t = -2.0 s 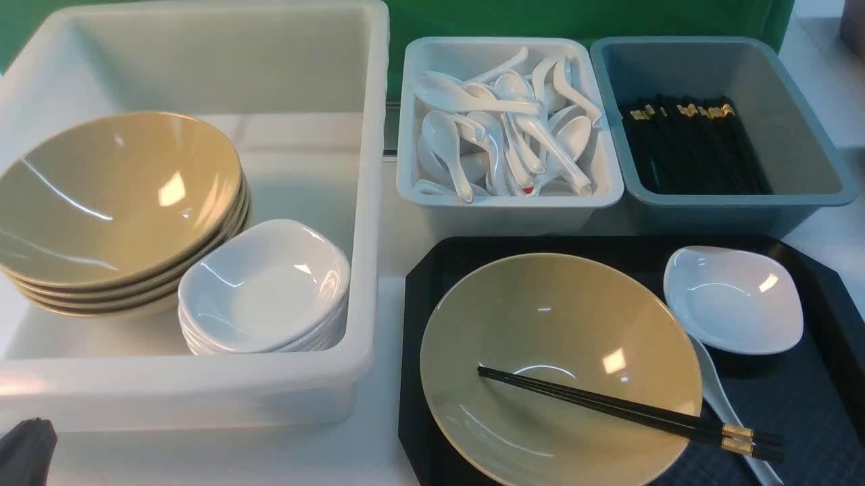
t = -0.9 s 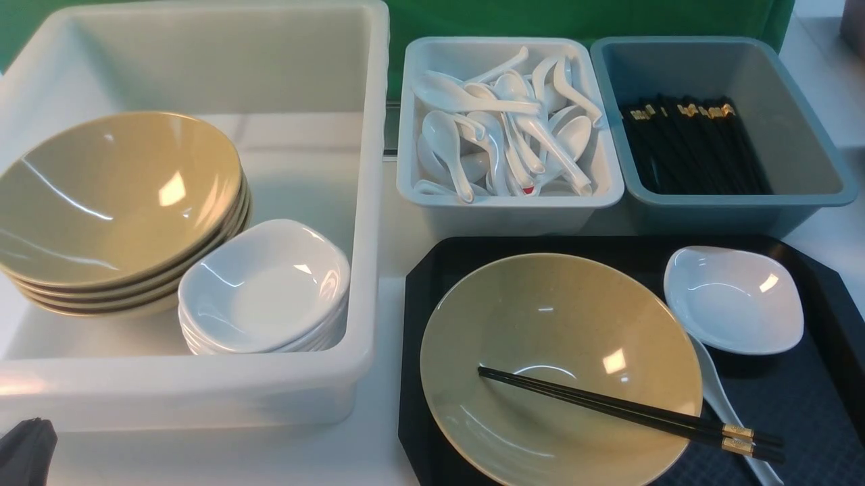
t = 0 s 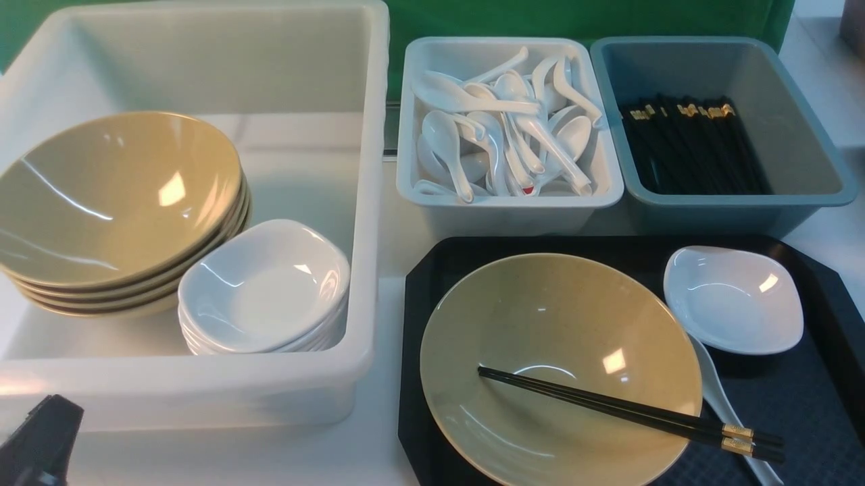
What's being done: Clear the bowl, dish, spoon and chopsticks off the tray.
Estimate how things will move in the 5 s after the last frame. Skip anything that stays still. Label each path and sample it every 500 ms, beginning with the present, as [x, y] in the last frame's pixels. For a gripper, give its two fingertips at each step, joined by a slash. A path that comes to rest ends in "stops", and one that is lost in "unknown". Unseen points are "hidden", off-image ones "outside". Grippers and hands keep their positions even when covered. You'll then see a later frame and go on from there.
black chopsticks with gold bands: [635, 410] [635, 410] [635, 410] [635, 410] [636, 410] [649, 363] [693, 201] [711, 155] stops
white soup spoon: [718, 396] [718, 396] [718, 396] [718, 396] [718, 396] [718, 396] [718, 396] [718, 396] [718, 396] [718, 396] [715, 296]
robot's left gripper: [68, 414]/[68, 414] [74, 390]/[74, 390] [54, 277]/[54, 277] [258, 421]/[258, 421] [351, 410]/[351, 410] [344, 404]/[344, 404] [373, 367]/[373, 367] [421, 377]/[421, 377] [446, 311]/[446, 311] [457, 285]/[457, 285] [433, 337]/[433, 337]
robot's right gripper: outside outside outside [770, 338]/[774, 330] [622, 428]/[641, 366] [620, 409]/[625, 392] [682, 47]/[698, 38] [705, 66]/[725, 64] [750, 66]/[816, 50] [768, 355]/[831, 322] [728, 442]/[783, 416]

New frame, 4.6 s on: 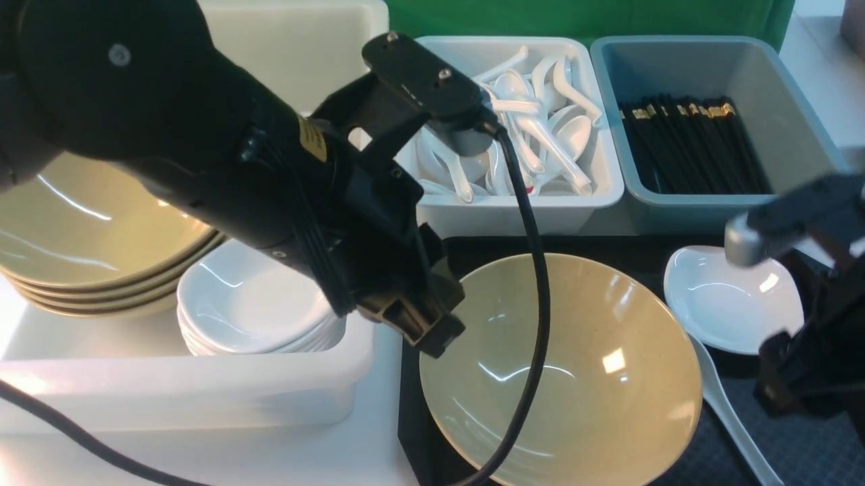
white soup spoon: [718, 396] [714, 271] [711, 147] [673, 48] [515, 53] [495, 57] stops
large tan bowl: [561, 370] [561, 370] [561, 370] [561, 370] [559, 371] [558, 371] [548, 333] [532, 270] [211, 125] [107, 184] [103, 194]
robot's left gripper: [448, 299]/[448, 299] [430, 345]/[430, 345] [427, 329]/[427, 329] [423, 327]/[423, 327] [395, 371]/[395, 371] [452, 227]/[479, 249] [465, 266]/[500, 298] [485, 222]/[487, 224] [67, 56]/[69, 55] outside outside
robot's right gripper: [769, 395]/[831, 363] [726, 454]/[777, 430] [807, 437]/[815, 432] [652, 57]/[661, 53] [537, 80]/[585, 67] [650, 64]/[702, 37] [809, 229]/[862, 192] [818, 223]/outside [558, 188]/[560, 182] [515, 185]/[517, 179] [510, 196]/[512, 190]

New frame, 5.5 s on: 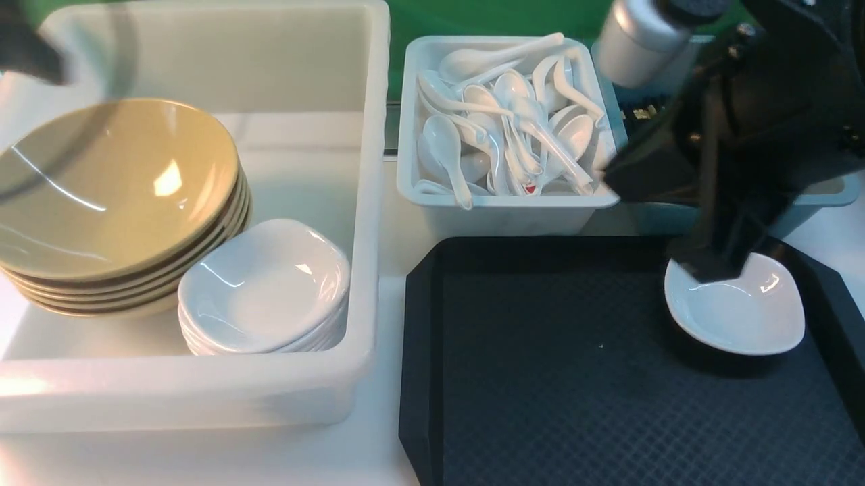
small white dish: [734, 300] [734, 300] [735, 301] [697, 288] [494, 262] [257, 242] [252, 255] [242, 266] [251, 271] [255, 275] [260, 283]
robot's left gripper: [16, 82]/[81, 74] [568, 244]/[603, 265] [657, 285]/[698, 303] [689, 295]/[690, 296] [486, 60]/[487, 61] [190, 223]/[191, 223] [219, 223]/[233, 227] [156, 192]/[214, 215] [42, 195]/[46, 196] [118, 221]/[118, 221] [213, 237]/[213, 237]
robot's right gripper: [619, 184]/[622, 179] outside outside outside [808, 285]/[811, 280] [458, 297]/[460, 290] [463, 295]/[465, 288] [482, 298]/[485, 290] [549, 259]/[552, 251] [596, 279]/[600, 269] [608, 292]/[612, 281]

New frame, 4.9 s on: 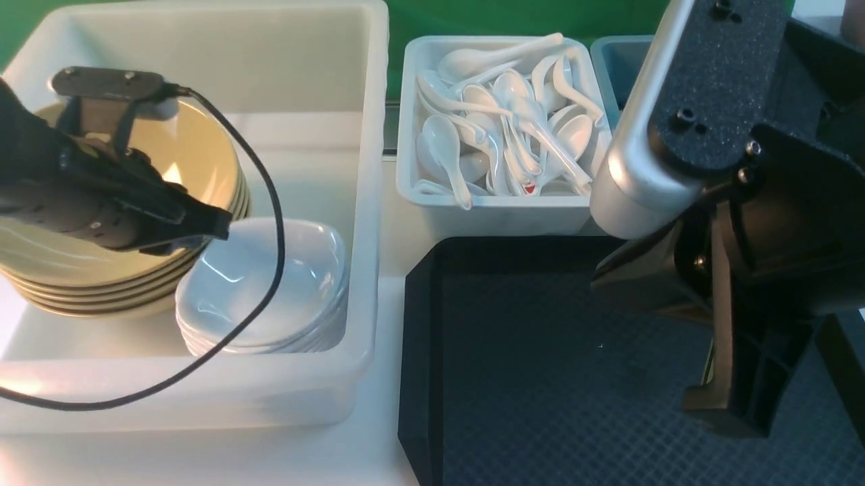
robot's left gripper: [201, 235]/[201, 235] [173, 184]/[173, 184] [26, 333]/[26, 333] outside outside outside outside outside outside outside [9, 338]/[9, 338]
robot's right gripper: [608, 291]/[612, 281] [616, 287]/[621, 274] [720, 248]/[728, 232] [790, 263]/[800, 242] [788, 267]/[799, 243] outside outside outside stops

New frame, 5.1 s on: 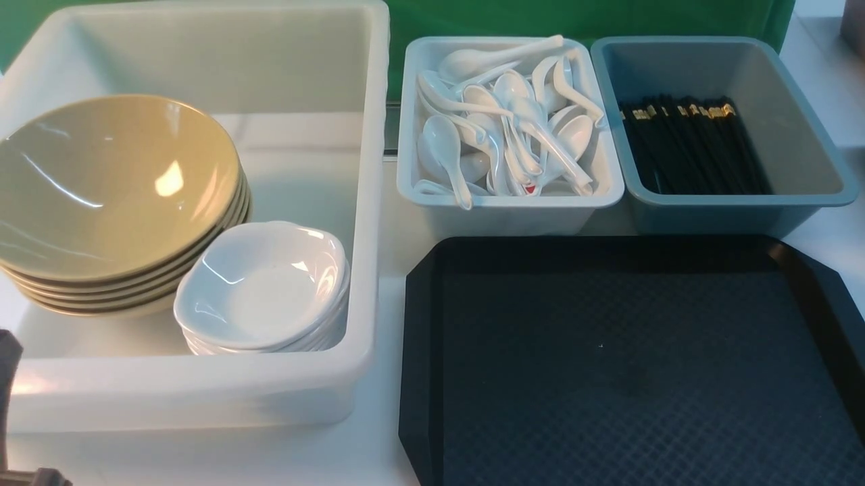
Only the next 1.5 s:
robot's left gripper: [3, 344]/[3, 344] [48, 432]/[48, 432] stops

